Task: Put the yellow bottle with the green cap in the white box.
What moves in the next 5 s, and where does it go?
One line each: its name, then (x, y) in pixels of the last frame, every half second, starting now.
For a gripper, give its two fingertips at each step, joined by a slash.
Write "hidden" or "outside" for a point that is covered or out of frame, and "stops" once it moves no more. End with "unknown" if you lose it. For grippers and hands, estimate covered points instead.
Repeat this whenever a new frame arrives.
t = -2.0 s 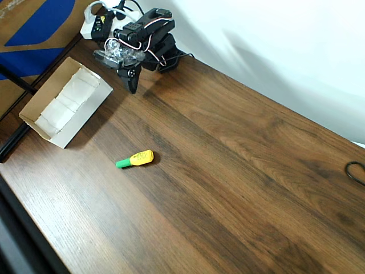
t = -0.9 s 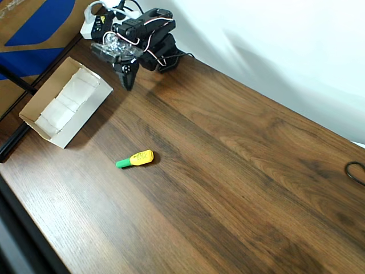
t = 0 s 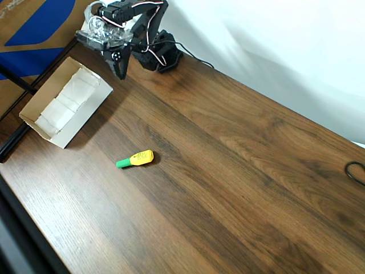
gripper: (95, 86)/(95, 86) (88, 87)/(88, 87) (80, 96)/(80, 96) (76, 119)/(76, 119) (88, 139)/(88, 139) (127, 146)/(127, 146) (113, 151)/(115, 151) (111, 157)/(118, 157) (109, 169)/(120, 170) (114, 176)/(128, 178) (121, 178)/(142, 179)

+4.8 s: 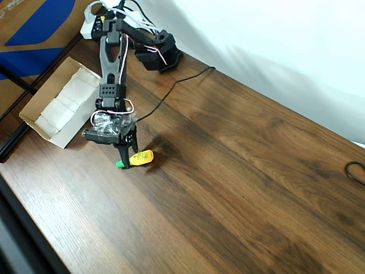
yellow bottle with green cap: (136, 159) (137, 160) (138, 158) (138, 155) (127, 150) (103, 137) (77, 114) (62, 94) (64, 89) (64, 93) (63, 90)
gripper: (117, 177)/(136, 178) (123, 178)/(142, 178) (119, 176)/(136, 177) (113, 174)/(120, 175) (104, 172)/(109, 173) (61, 146)/(65, 148) (33, 114)/(35, 117) (27, 76)/(28, 80) (32, 70)/(32, 73) (31, 77)/(31, 80) (33, 74)/(33, 78)

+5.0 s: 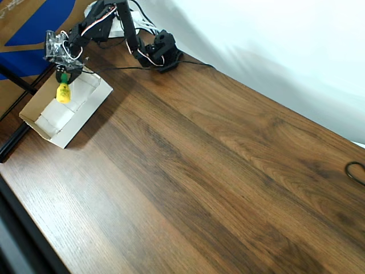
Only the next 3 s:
yellow bottle with green cap: (63, 90) (69, 96) stops
gripper: (33, 74)/(33, 78) (29, 71)/(29, 72) (40, 79)/(40, 79) (68, 80)/(68, 80) (87, 90)/(87, 90) (98, 97)/(98, 97) (112, 99)/(112, 99)

